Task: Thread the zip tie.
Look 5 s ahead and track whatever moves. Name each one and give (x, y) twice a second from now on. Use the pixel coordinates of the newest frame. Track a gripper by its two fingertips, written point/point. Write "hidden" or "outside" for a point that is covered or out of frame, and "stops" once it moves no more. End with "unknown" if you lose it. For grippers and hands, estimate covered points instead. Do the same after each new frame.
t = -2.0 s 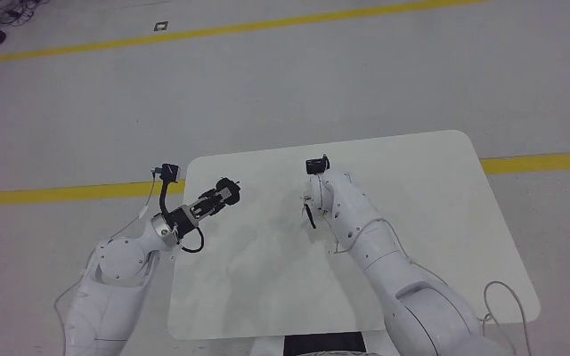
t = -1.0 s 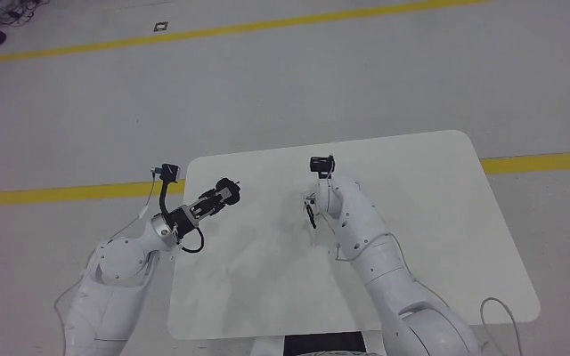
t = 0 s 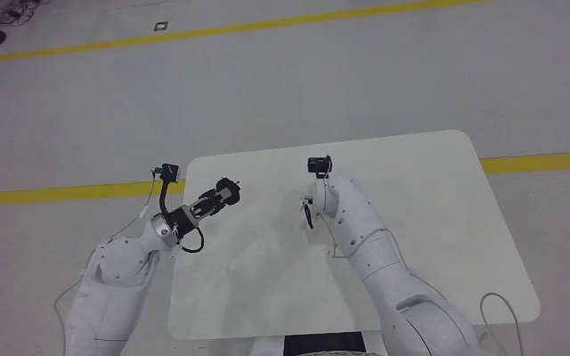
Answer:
black zip tie: hidden hidden hidden hidden hidden (318, 199) (314, 196) (311, 193) (312, 187) (315, 181) (318, 175)
robot's right gripper: (313, 202)/(328, 202) (320, 204)/(322, 204) (320, 200)/(321, 200) (323, 188)/(324, 188) (320, 183)/(321, 183) (322, 197)/(322, 197) (314, 194)/(315, 194) (313, 187)/(313, 187) (313, 185)/(313, 185) (316, 171)/(316, 171) (322, 164)/(322, 164)

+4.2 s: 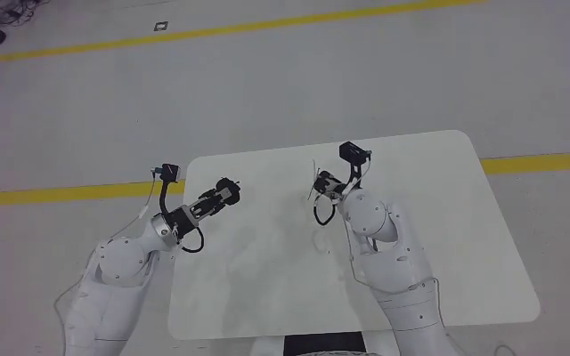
black zip tie: (313, 184) (316, 178) (319, 172) (322, 166) (343, 144) (355, 131) (355, 131) (351, 133) (328, 142) (311, 150) (298, 158)
black zip tie: (230, 187) (230, 187) (230, 187) (230, 187) (230, 187) (235, 191) (259, 210) (277, 218) (284, 212) (284, 206) (280, 202)
robot's left gripper: (238, 185)/(238, 185) (238, 185)/(238, 185) (238, 185)/(238, 185) (238, 185)/(238, 185) (238, 185)/(238, 185) (238, 185)/(238, 185) (271, 211)/(272, 211) (284, 218)/(284, 218) (292, 215)/(293, 215) (295, 204)/(295, 204) (292, 201)/(292, 201)
robot's right gripper: (316, 178)/(316, 179) (321, 168)/(322, 168) (324, 161)/(324, 161) (325, 159)/(325, 159) (358, 120)/(358, 121) (361, 124)/(361, 124) (361, 124)/(361, 124) (361, 124)/(361, 124) (334, 133)/(334, 133) (302, 151)/(303, 151) (303, 149)/(303, 149)

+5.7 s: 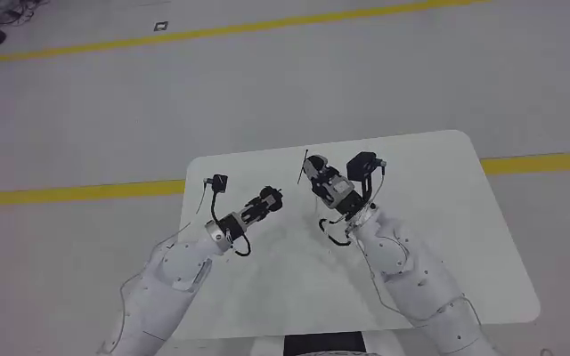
black zip tie: (303, 166) (294, 172) (290, 176) (290, 175) (287, 180) stops
robot's right gripper: (305, 160)/(305, 160) (297, 165)/(298, 165) (294, 170)/(294, 170) (293, 169)/(293, 169) (290, 175)/(290, 174) stops

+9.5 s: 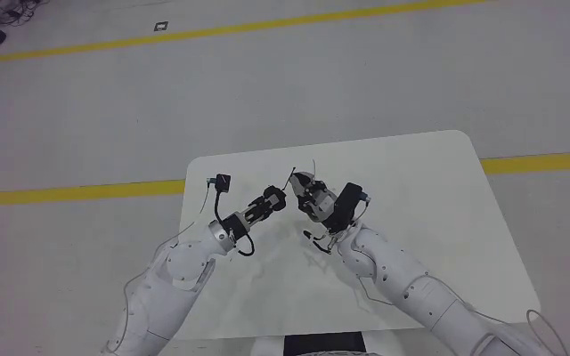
black zip tie: (289, 180) (290, 179) (291, 178) (292, 177) (292, 178) (293, 178) (294, 177) (295, 176) (297, 175) (301, 173) (303, 173)
robot's right gripper: (292, 174)/(292, 173) (294, 173)/(294, 173) (296, 172)/(296, 171) (296, 172)/(296, 172) (295, 173)/(296, 173) (296, 173)/(297, 172) (294, 175)/(294, 175) (301, 170)/(301, 170) (303, 169)/(303, 169) stops

